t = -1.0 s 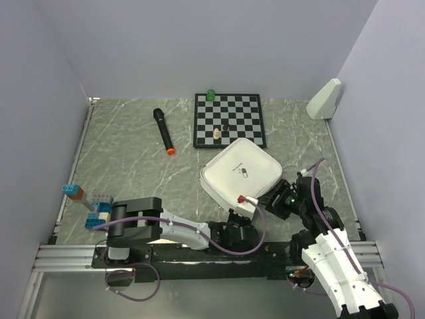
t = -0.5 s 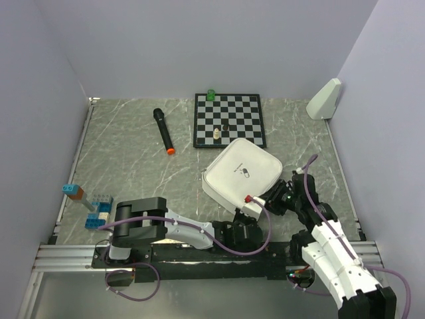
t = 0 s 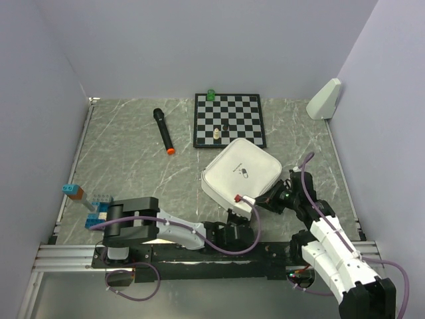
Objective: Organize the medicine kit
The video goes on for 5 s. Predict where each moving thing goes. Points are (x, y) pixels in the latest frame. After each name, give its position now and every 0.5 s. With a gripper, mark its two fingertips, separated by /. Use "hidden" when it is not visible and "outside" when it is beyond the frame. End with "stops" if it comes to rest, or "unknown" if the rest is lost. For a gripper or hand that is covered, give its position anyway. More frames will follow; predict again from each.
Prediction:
white zippered medicine case: (242, 176) (240, 177) (241, 176) (241, 176) (236, 177) (233, 175) (232, 174) (232, 174) (232, 173) (229, 175) (229, 176)
robot's left gripper: (247, 216)/(247, 216) (237, 218)/(237, 218) (221, 206)/(221, 206) (214, 194)/(214, 194) (203, 199)/(203, 199) (216, 212)/(216, 212) (242, 211)/(242, 211) (249, 212)/(249, 212) (242, 214)/(242, 214) (226, 217)/(226, 217) (221, 215)/(221, 215)
robot's right gripper: (255, 201)/(255, 201) (253, 203)/(253, 203) (253, 202)/(253, 202) (254, 200)/(254, 200) (256, 198)/(256, 198) (262, 184)/(269, 188) (262, 189)/(273, 197) (257, 192)/(263, 197) (256, 193)/(256, 193) (252, 196)/(252, 196) (250, 197)/(250, 197)

